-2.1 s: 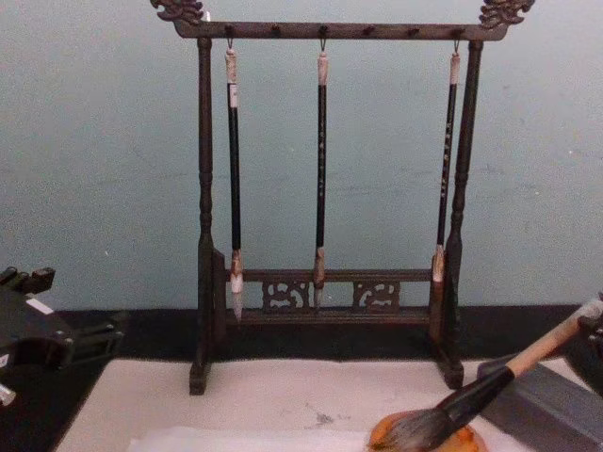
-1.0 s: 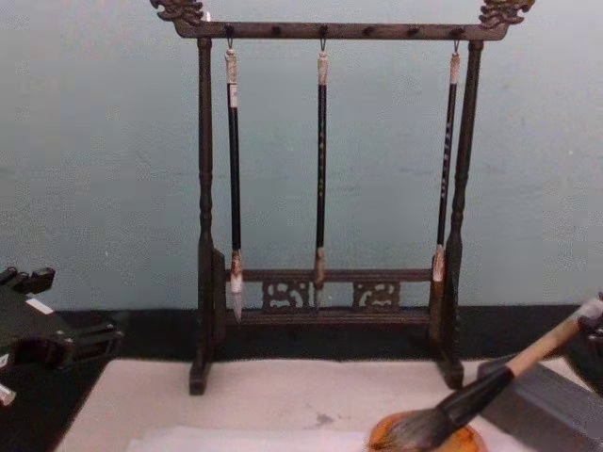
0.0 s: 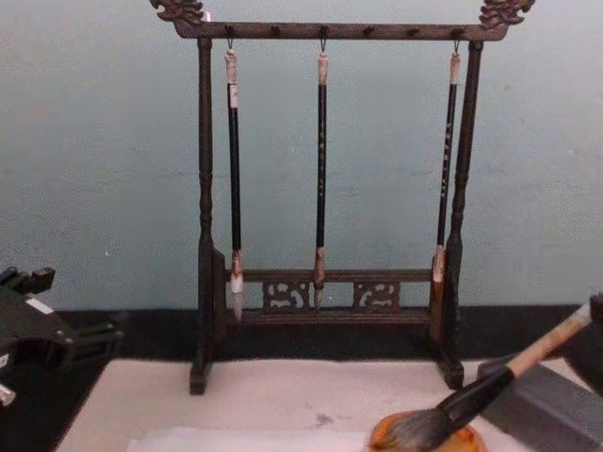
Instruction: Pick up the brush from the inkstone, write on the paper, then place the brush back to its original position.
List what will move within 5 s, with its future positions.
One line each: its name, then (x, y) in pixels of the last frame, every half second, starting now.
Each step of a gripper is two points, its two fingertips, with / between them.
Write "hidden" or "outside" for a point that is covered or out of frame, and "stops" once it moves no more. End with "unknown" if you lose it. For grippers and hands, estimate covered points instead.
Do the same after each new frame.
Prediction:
robot's right gripper: (595, 300)/outside outside outside outside outside (591, 292)/outside (553, 290)/(579, 350) (542, 283)/(567, 343) (543, 286)/(566, 341) (548, 300)/(560, 328) (555, 310)/(559, 320)

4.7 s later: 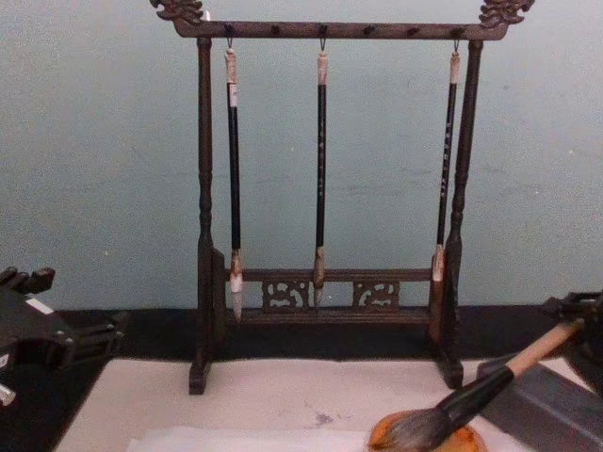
large calligraphy brush with wooden handle: (482, 387) (482, 387) (463, 363) (445, 316) (423, 287) (402, 275) (397, 275) (395, 284) (346, 299) (296, 313) (304, 322)
robot's right gripper: (552, 306)/(559, 323) (555, 310)/(559, 320) (529, 285)/(532, 296) (514, 228)/(518, 239) (466, 155)/(473, 163) (393, 130)/(404, 131) (383, 126)/(394, 127) (359, 142)/(370, 140) (286, 120)/(299, 116) (252, 156)/(266, 152) (255, 198)/(268, 195)

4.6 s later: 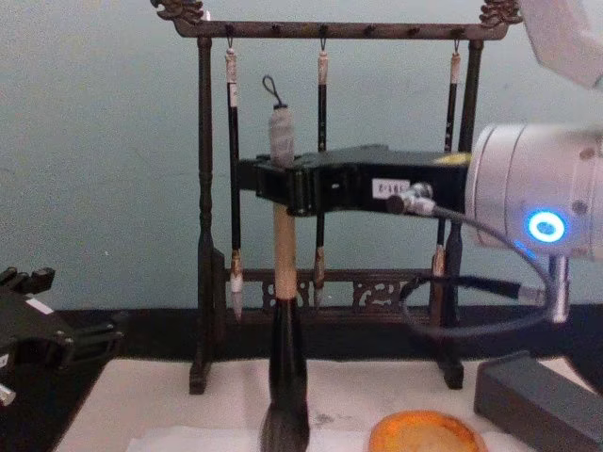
large calligraphy brush with wooden handle: (286, 315) (309, 324) (331, 332) (353, 341) (281, 319) (268, 328) (294, 359) (333, 354) (303, 328) (252, 342) (290, 358)
robot's right gripper: (247, 165)/(261, 161) (262, 210)/(275, 207) (294, 227)/(306, 223) (316, 205)/(328, 201) (245, 162)/(258, 158) (193, 185)/(207, 181) (242, 225)/(255, 220) (289, 223)/(302, 218) (267, 194)/(280, 189) (191, 190)/(206, 185) (234, 224)/(247, 219)

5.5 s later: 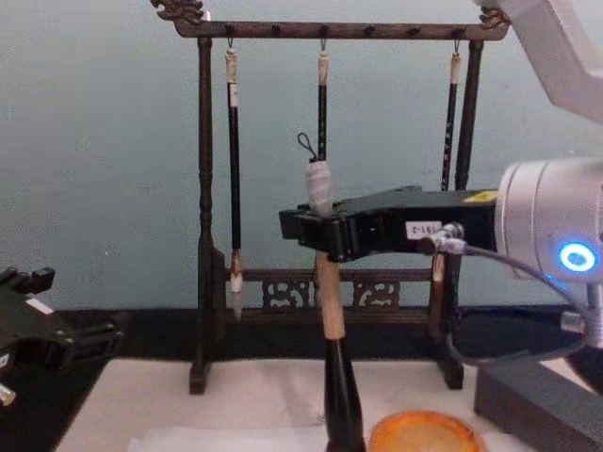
large calligraphy brush with wooden handle: (336, 350) (325, 333) (345, 288) (396, 234) (432, 243) (438, 245) (458, 227) (479, 238) (487, 281) (497, 313) (497, 340)
robot's right gripper: (289, 217)/(302, 211) (283, 196)/(295, 192) (302, 146)/(315, 142) (372, 82)/(385, 79) (416, 100)/(429, 98) (414, 100)/(427, 98) (471, 79)/(483, 82) (558, 92)/(565, 103) (559, 156)/(566, 167) (565, 196)/(572, 206) (561, 232)/(568, 241)

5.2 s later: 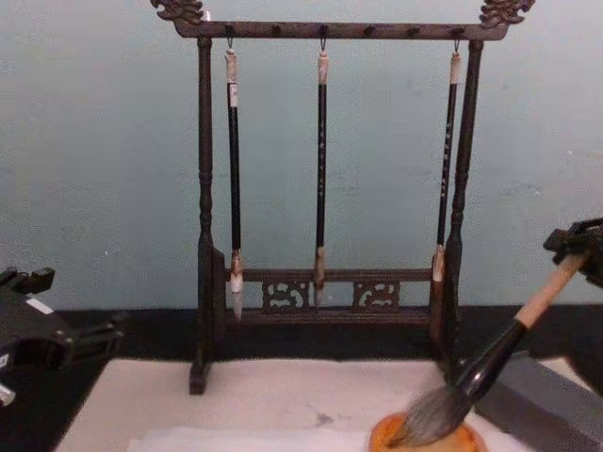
large calligraphy brush with wooden handle: (497, 351) (490, 360) (481, 368) (484, 375) (490, 383) (491, 388) (496, 391) stops
robot's right gripper: (559, 241)/(566, 251) (552, 259)/(559, 268) (546, 272)/(552, 281) (556, 288)/(562, 299) (559, 298)/(565, 309) (557, 305)/(563, 315) (565, 310)/(571, 321) (565, 310)/(571, 321) (554, 296)/(576, 334) (549, 283)/(584, 346) (548, 274)/(582, 339)

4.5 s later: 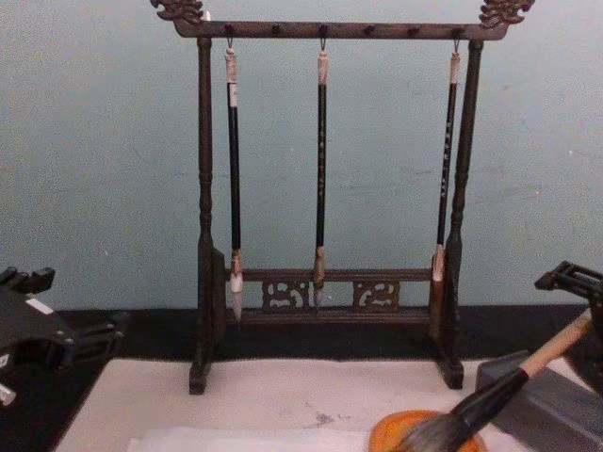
robot's right gripper: (549, 283)/(584, 346) (548, 274)/(582, 339) (571, 268)/outside (595, 228)/outside (566, 221)/outside (540, 306)/outside (562, 335)/outside (556, 347)/outside stops

